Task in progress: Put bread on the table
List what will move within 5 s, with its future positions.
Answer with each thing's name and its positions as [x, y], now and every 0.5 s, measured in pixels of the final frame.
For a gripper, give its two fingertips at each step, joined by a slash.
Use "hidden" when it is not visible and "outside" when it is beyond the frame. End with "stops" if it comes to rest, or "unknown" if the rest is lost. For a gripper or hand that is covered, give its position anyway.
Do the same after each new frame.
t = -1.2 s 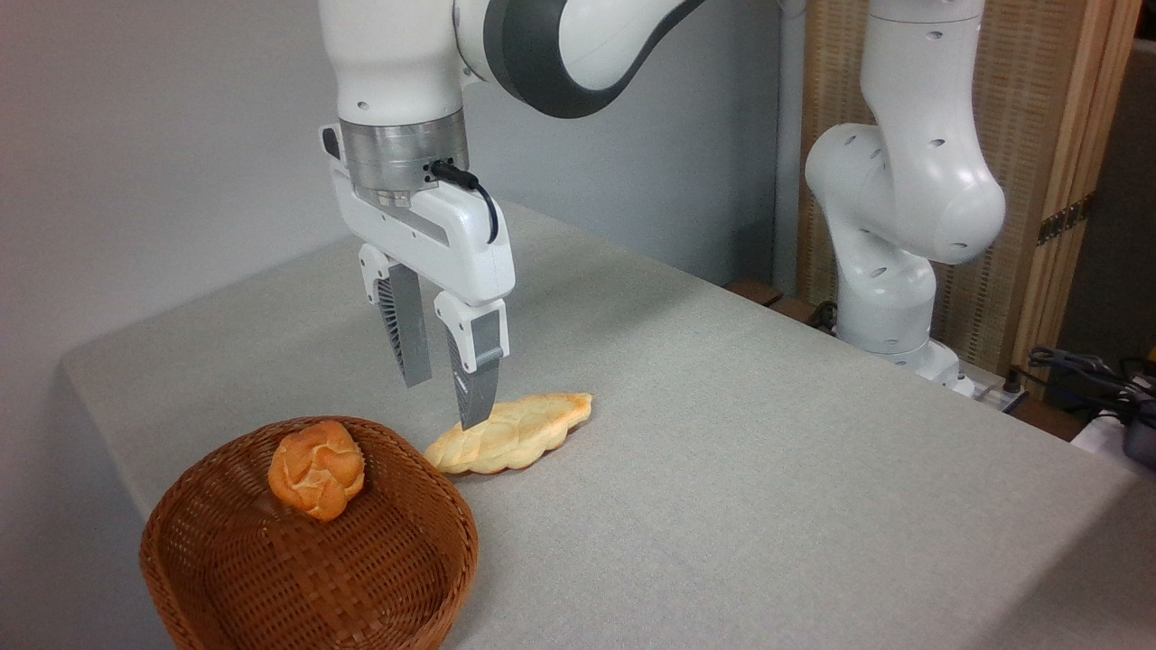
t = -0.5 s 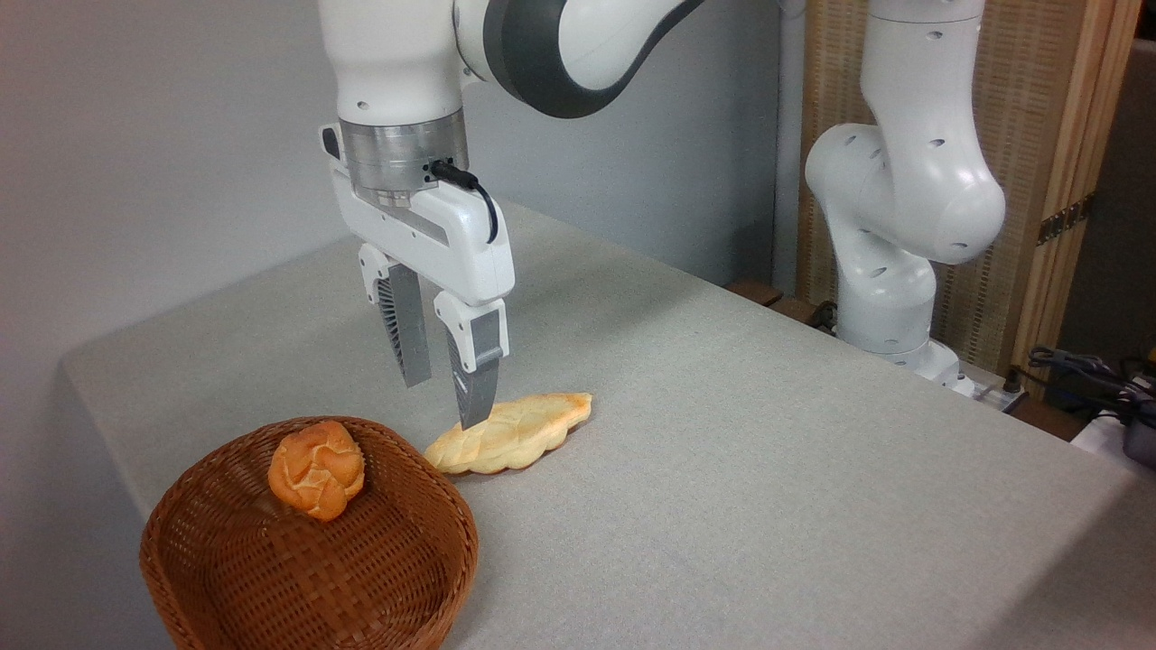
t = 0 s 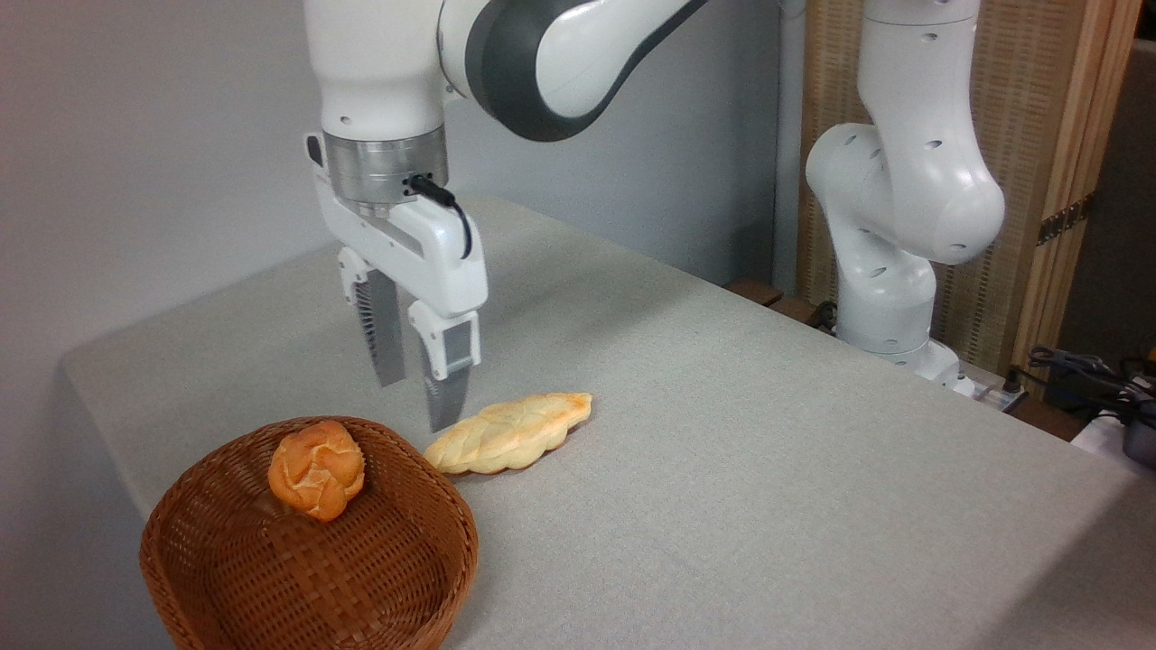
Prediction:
round knotted bread roll: [316, 469] [317, 473] [319, 477] [320, 480] [332, 481] [333, 483] [331, 483] [325, 482] [365, 441] [499, 424] [546, 451]
robot gripper: [390, 383]/[444, 428] [359, 408]/[410, 453] [329, 433]/[376, 478] [298, 459]/[341, 504] [306, 471]/[348, 515] [310, 476]/[345, 512] [310, 476]/[337, 503] [307, 473]/[327, 493] [345, 430]/[368, 448] [478, 416]/[504, 433] [496, 408]/[544, 443]

